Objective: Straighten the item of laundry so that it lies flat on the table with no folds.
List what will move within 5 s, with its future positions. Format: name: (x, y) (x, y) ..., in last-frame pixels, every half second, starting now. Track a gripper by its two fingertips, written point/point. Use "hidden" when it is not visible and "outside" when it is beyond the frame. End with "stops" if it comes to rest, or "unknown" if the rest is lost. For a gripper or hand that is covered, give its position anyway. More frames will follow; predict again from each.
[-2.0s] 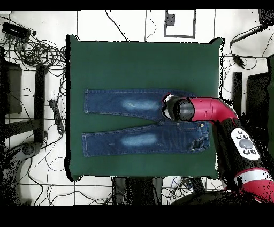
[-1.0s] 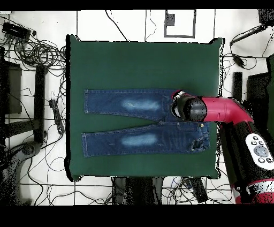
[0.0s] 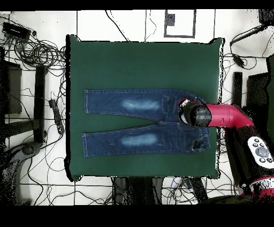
gripper: (187, 107)/(187, 107) (187, 107)/(187, 107) (188, 106)/(188, 106) (188, 106)/(188, 106) (188, 106)/(188, 106) (188, 106)/(188, 106) (197, 107)/(197, 107) (201, 109)/(201, 109) (201, 109)/(201, 109) (202, 112)/(202, 112) (209, 122)/(209, 122)

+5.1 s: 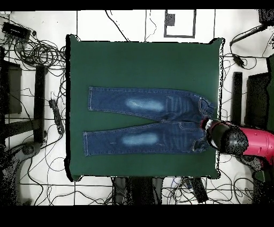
gripper: (211, 124)/(211, 124) (212, 129)/(212, 129) (214, 134)/(214, 134) (210, 138)/(210, 138) (203, 140)/(203, 140) (197, 141)/(197, 141) (193, 142)/(193, 142) (193, 142)/(193, 142) (194, 143)/(194, 143) (199, 149)/(199, 149) (199, 157)/(199, 157)

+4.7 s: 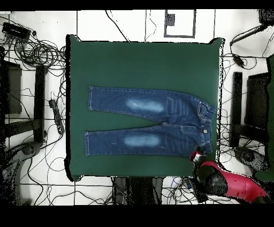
gripper: (199, 154)/(199, 154) (198, 157)/(198, 157) (197, 157)/(197, 157) (198, 156)/(198, 156) (194, 155)/(194, 155) (188, 154)/(188, 154) (181, 154)/(181, 154) (172, 153)/(172, 153) (162, 155)/(162, 155) (157, 160)/(157, 160) (154, 161)/(154, 161)

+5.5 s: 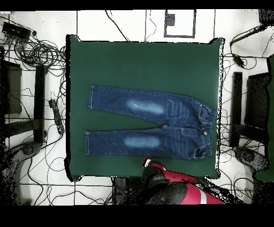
gripper: (154, 161)/(154, 161) (153, 157)/(153, 157) (152, 153)/(152, 153) (153, 152)/(153, 152) (154, 149)/(154, 149) (153, 142)/(153, 142) (151, 142)/(151, 142) stops

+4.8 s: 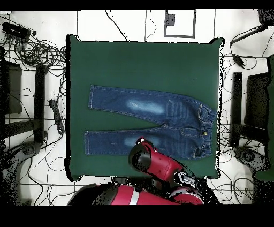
gripper: (150, 143)/(150, 143) (150, 144)/(150, 144) (148, 144)/(148, 144) (144, 146)/(144, 146) (144, 146)/(144, 146) (141, 147)/(141, 147) (136, 149)/(136, 149) (132, 151)/(132, 151) (125, 154)/(125, 154) (119, 154)/(119, 154) (112, 151)/(112, 151)

